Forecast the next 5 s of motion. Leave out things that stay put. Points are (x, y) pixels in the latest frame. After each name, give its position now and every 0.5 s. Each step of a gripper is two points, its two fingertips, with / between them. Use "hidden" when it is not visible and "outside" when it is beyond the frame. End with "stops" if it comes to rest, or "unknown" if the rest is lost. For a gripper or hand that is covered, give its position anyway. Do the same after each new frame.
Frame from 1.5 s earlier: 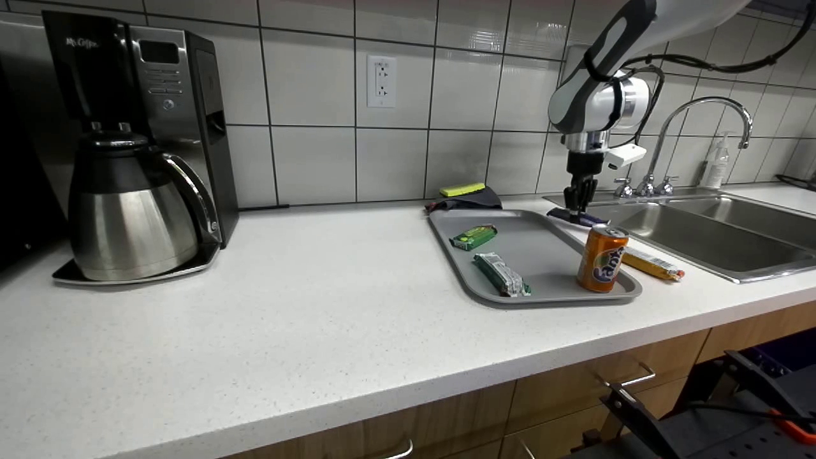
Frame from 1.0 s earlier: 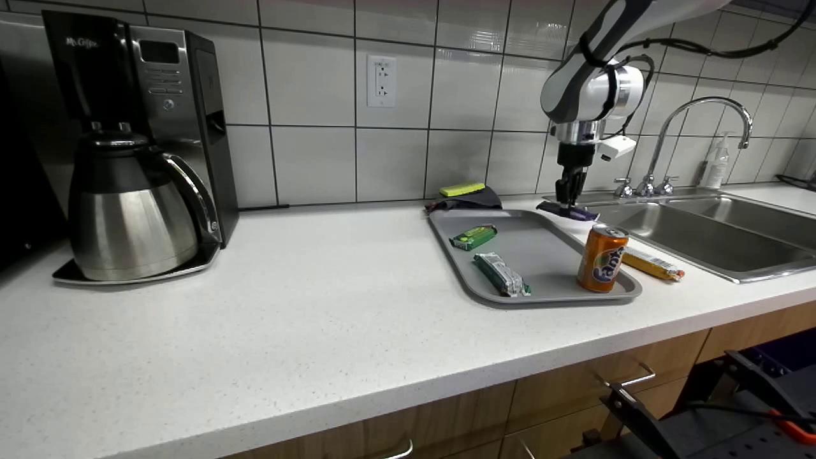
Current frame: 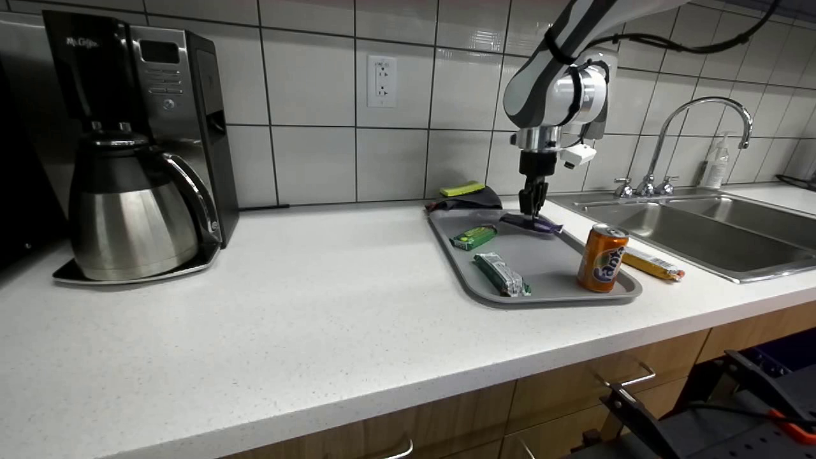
gripper: (532, 226)/(529, 229) (527, 230)/(523, 233) (530, 224)/(521, 232) (546, 207)/(533, 217) (568, 206)/(551, 215) (594, 214)/(573, 223) (617, 224)/(593, 232) (635, 229)/(610, 237) (655, 233)/(627, 241) (659, 242)/(631, 250) (659, 254)/(630, 262)

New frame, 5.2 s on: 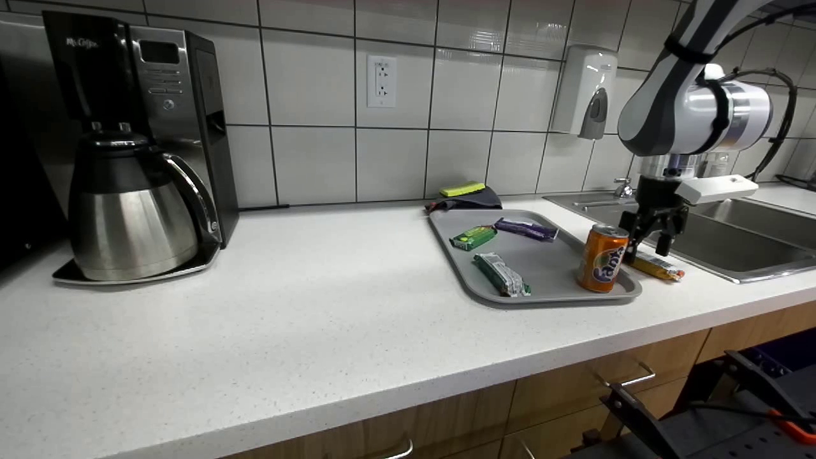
yellow snack bar: (650, 264) (650, 264) (650, 264) (650, 264) (650, 264) (650, 264) (651, 264) (652, 261) (638, 252) (615, 240) (595, 240)
gripper: (659, 254)/(631, 263) (658, 255)/(630, 264) (657, 259)/(629, 268) (655, 260)/(627, 269) (657, 260)/(629, 269) (660, 259)/(632, 267) (652, 262)/(635, 268) (649, 262)/(637, 266) (639, 246)/(628, 250) (614, 237)/(604, 241) (585, 232)/(576, 237)

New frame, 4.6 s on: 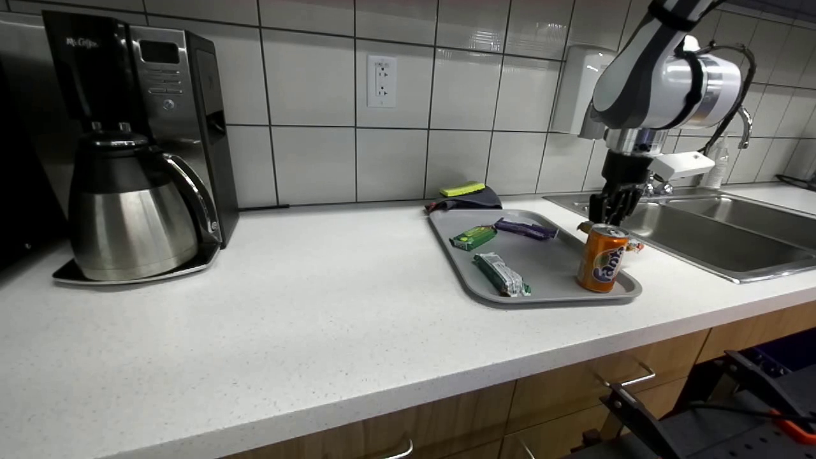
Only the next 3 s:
yellow snack bar: (611, 237) (592, 240) (572, 243) (555, 246) stops
gripper: (609, 236)/(599, 240) (580, 232)/(571, 237) (558, 241)/(550, 246) (555, 242)/(544, 250) (566, 226)/(550, 238) (591, 216)/(573, 228) (618, 197)/(598, 206)

